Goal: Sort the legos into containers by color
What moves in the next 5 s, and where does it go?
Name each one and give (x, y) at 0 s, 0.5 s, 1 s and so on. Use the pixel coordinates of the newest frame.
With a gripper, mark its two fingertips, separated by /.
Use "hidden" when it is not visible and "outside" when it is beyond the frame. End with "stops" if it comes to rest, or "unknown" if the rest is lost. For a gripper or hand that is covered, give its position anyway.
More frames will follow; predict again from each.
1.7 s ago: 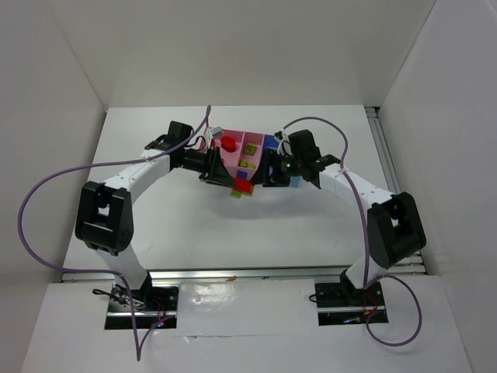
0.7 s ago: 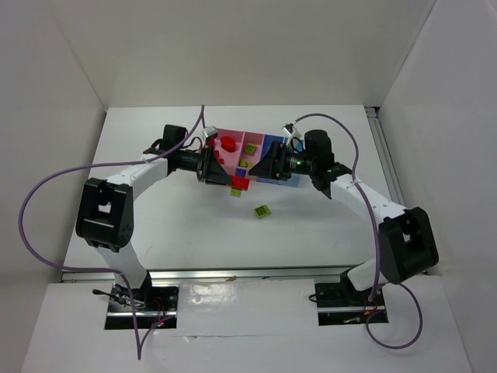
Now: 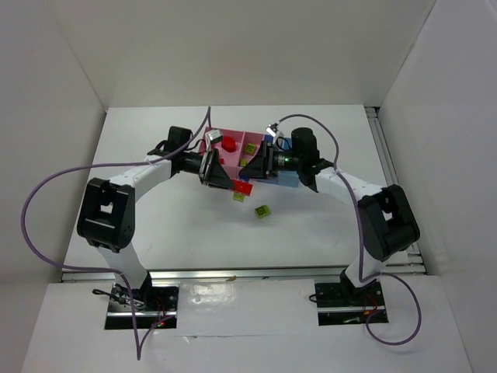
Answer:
red rectangular lego brick: (242, 187) (242, 187) (228, 186) (217, 159) (210, 142) stops
small lime green lego brick: (262, 211) (295, 208) (305, 207) (305, 207) (305, 207) (305, 207) hidden hidden hidden (305, 207) (305, 207)
long lime green lego brick: (240, 192) (229, 203) (224, 204) (224, 204) (224, 204) (224, 204) (224, 204) hidden hidden (238, 177) (240, 180)
dark blue flat lego plate: (242, 183) (228, 200) (221, 204) (221, 204) (221, 204) (221, 204) (221, 204) hidden hidden (236, 174) (238, 178)
robot's left gripper: (234, 188)/(234, 186) (235, 188)/(235, 186) (221, 187)/(223, 185) (210, 149)/(213, 147) (205, 147)/(219, 138) (185, 138)/(200, 130) (159, 166)/(173, 155) (160, 166)/(174, 155) (179, 173)/(192, 164) (218, 184)/(230, 173) (219, 182)/(231, 172)
robot's right gripper: (239, 173)/(243, 175) (238, 177)/(244, 180) (255, 168)/(266, 171) (284, 160)/(299, 166) (281, 169)/(297, 174) (224, 185)/(243, 176) (214, 204)/(228, 192) (223, 209)/(229, 203) (236, 187)/(244, 183) (238, 184)/(246, 180) (241, 188)/(248, 184)

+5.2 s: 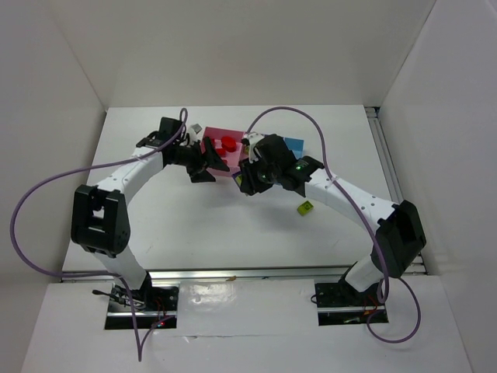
long lime green lego brick: (241, 181) (241, 181) (241, 181) (242, 181) (246, 179) (249, 176) hidden hidden (250, 158) stops
dark blue flat lego plate: (239, 180) (239, 180) (239, 180) (239, 180) (238, 181) (235, 183) (227, 184) (217, 177) stops
robot's left gripper: (215, 179)/(228, 169) (229, 178)/(237, 168) (233, 179)/(239, 171) (234, 177)/(238, 171) (240, 178)/(241, 177) (229, 178)/(230, 177) (221, 181)/(222, 179) (211, 172)/(212, 171) stops
robot's right gripper: (242, 189)/(249, 185) (243, 188)/(250, 184) (243, 188)/(250, 184) (243, 188)/(250, 184) (244, 190)/(252, 186) (248, 182)/(256, 178) (279, 142)/(288, 144) (250, 151)/(259, 151) (254, 151)/(271, 152) (294, 187)/(315, 197) (295, 198)/(312, 209)

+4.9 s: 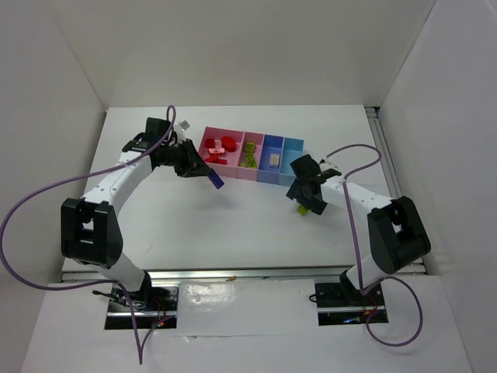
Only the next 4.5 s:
small lime green lego brick: (305, 207) (304, 208) (297, 189) hidden (249, 155) stops
dark blue flat lego plate: (215, 180) (215, 180) (215, 180) (215, 181) (221, 181) (276, 166) (290, 152) (290, 162) (290, 168) (290, 168)
robot's left gripper: (209, 173)/(210, 172) (209, 173)/(210, 172) (209, 173)/(210, 173) (209, 175)/(210, 174) (215, 176)/(216, 175) (274, 159)/(275, 158) (287, 144)/(288, 143) (283, 152)/(293, 147) (274, 135)/(285, 131) (237, 124)/(250, 127)
robot's right gripper: (295, 199)/(313, 209) (298, 204)/(311, 212) (291, 179)/(300, 183) (251, 148)/(259, 149) (248, 144)/(262, 146) (322, 143)/(336, 152) (343, 160)/(357, 172) (342, 161)/(358, 174) (335, 157)/(358, 173) (343, 151)/(364, 168)

